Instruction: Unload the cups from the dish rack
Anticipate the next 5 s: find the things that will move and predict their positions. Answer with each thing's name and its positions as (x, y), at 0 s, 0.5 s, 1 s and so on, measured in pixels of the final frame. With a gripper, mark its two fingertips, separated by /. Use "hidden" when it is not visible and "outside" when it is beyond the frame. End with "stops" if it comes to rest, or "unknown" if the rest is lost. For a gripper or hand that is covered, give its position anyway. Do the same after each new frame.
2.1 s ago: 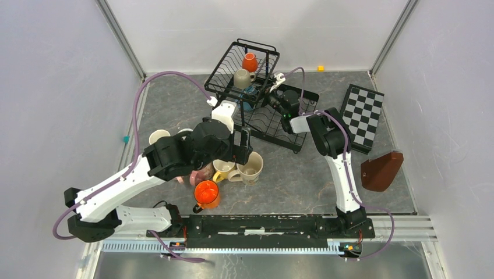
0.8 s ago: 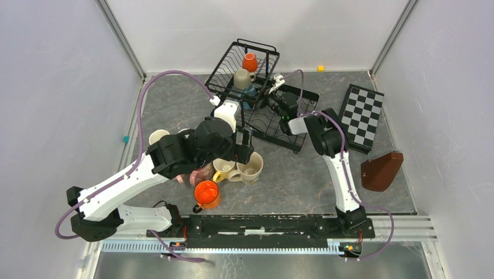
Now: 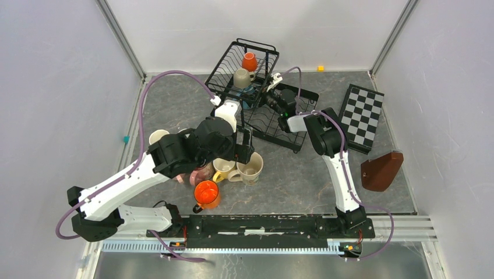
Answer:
blue mug: (249, 98) (252, 98) (257, 101) (261, 104) (264, 105) (262, 104) (261, 104) (260, 106) (262, 106) (270, 108) (277, 109)
robot's left gripper: (228, 142)/(253, 148) (229, 142)/(253, 148) (231, 141)/(255, 148) (232, 144)/(256, 151) (234, 145)/(257, 152) (234, 145)/(257, 152) (233, 145)/(255, 153) (232, 145)/(255, 152) (231, 145)/(254, 152) (232, 146)/(254, 153) (236, 149)/(258, 156)
robot's right gripper: (241, 95)/(252, 88) (247, 96)/(258, 89) (254, 99)/(265, 92) (261, 104)/(273, 96) (268, 107)/(282, 99) (267, 103)/(284, 98) (262, 97)/(280, 95) (256, 94)/(274, 90) (259, 92)/(272, 89) (269, 90)/(280, 87) (275, 97)/(286, 92)

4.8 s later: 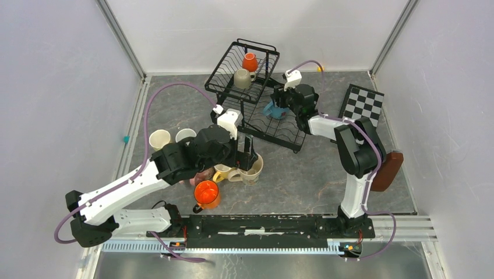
blue mug: (275, 109) (280, 111) (283, 111) (284, 113) (284, 115) (286, 118) (286, 117) (285, 114) (285, 112) (290, 108) (294, 104)
robot's left gripper: (234, 149)/(256, 156) (237, 149)/(259, 156) (236, 152)/(257, 159) (234, 152)/(255, 160) (234, 154)/(254, 162) (234, 154)/(255, 163) (234, 155)/(255, 163) (236, 155)/(256, 163) (236, 155)/(256, 163) (238, 159)/(258, 164) (242, 154)/(260, 155)
robot's right gripper: (272, 94)/(283, 90) (274, 100)/(291, 93) (280, 95)/(299, 95) (279, 102)/(299, 104) (280, 110)/(300, 112) (280, 118)/(297, 119) (281, 121)/(291, 121) (281, 125)/(289, 125) (284, 125)/(287, 125) (287, 123)/(290, 123) (291, 117)/(294, 117)

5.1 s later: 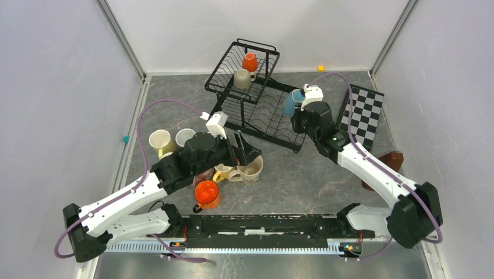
blue mug: (295, 103) (285, 111) (276, 115) (267, 117) (265, 118) (264, 123) (254, 129) (228, 142) (214, 151) (210, 158) (231, 156)
robot's left gripper: (243, 150)/(260, 150) (248, 143)/(261, 139) (252, 129)/(260, 125) (257, 120)/(259, 117) (263, 117)/(262, 114) (263, 118)/(263, 118) (257, 125)/(257, 124) (232, 139)/(233, 139) (211, 151)/(212, 151) (219, 154)/(221, 154) (242, 152)/(244, 152)
robot's right gripper: (293, 118)/(296, 118) (287, 127)/(289, 126) (273, 133)/(274, 132) (267, 136)/(268, 135) (264, 138)/(265, 137) (262, 140)/(264, 138) (270, 136)/(282, 127) (283, 130)/(304, 124) (285, 129)/(307, 123) (289, 132)/(311, 126) (294, 138)/(317, 133)

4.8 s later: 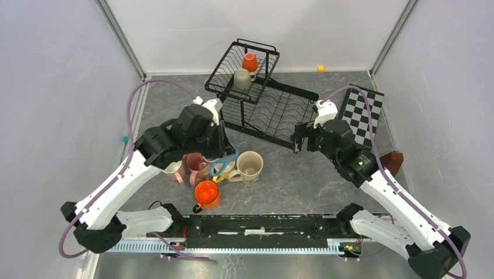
blue mug: (222, 156) (238, 156) (244, 157) (246, 159) (248, 159) stops
robot's left gripper: (232, 152)/(234, 152) (250, 154)/(252, 154) (255, 157)/(257, 157) (257, 163)/(259, 163) (259, 163)/(261, 164) (257, 160)/(266, 164) (255, 148)/(276, 156) (236, 104)/(261, 106) (230, 70)/(254, 66) (231, 70)/(253, 65) (234, 73)/(254, 67)
robot's right gripper: (292, 136)/(314, 130) (298, 139)/(321, 135) (299, 143)/(321, 138) (298, 145)/(320, 141) (300, 145)/(322, 141) (300, 145)/(322, 142) (300, 145)/(322, 141) (299, 139)/(322, 135) (297, 143)/(318, 138) (295, 145)/(316, 139) (295, 148)/(316, 143)

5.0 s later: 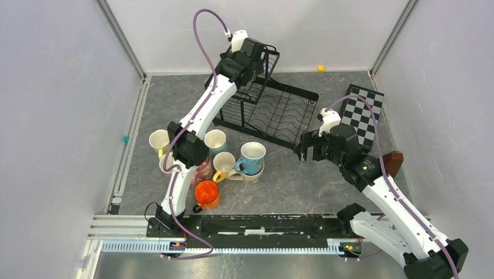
robot's left gripper: (233, 73)/(254, 67) (234, 75)/(250, 70) (234, 75)/(249, 71) (233, 74)/(248, 71) (232, 76)/(247, 72) (232, 75)/(250, 73) (230, 72)/(248, 73) (233, 74)/(250, 76) (234, 76)/(250, 78) (234, 77)/(250, 78) (234, 80)/(250, 83)

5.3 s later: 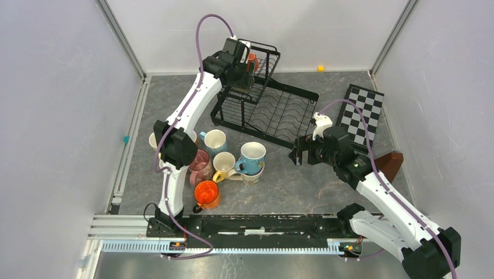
small grey-beige mug: (243, 81) (243, 81) (242, 80) (240, 69) (241, 68) (246, 89) (250, 98) (251, 99) (252, 99) (253, 101) (254, 103)
robot's left gripper: (233, 84)/(250, 87) (234, 80)/(250, 83) (234, 78)/(250, 80) (230, 67)/(247, 69) (230, 64)/(247, 61) (244, 96)/(253, 85) (252, 104)/(255, 91) (254, 106)/(257, 93) (255, 106)/(257, 92) (255, 108)/(256, 95) (248, 116)/(254, 101)
robot's right gripper: (289, 155)/(309, 150) (289, 155)/(309, 150) (289, 155)/(309, 150) (289, 154)/(309, 149) (284, 130)/(303, 123) (271, 119)/(285, 106) (258, 118)/(267, 109) (253, 108)/(259, 103) (249, 106)/(253, 103) (246, 105)/(247, 105) (250, 110)/(250, 110)

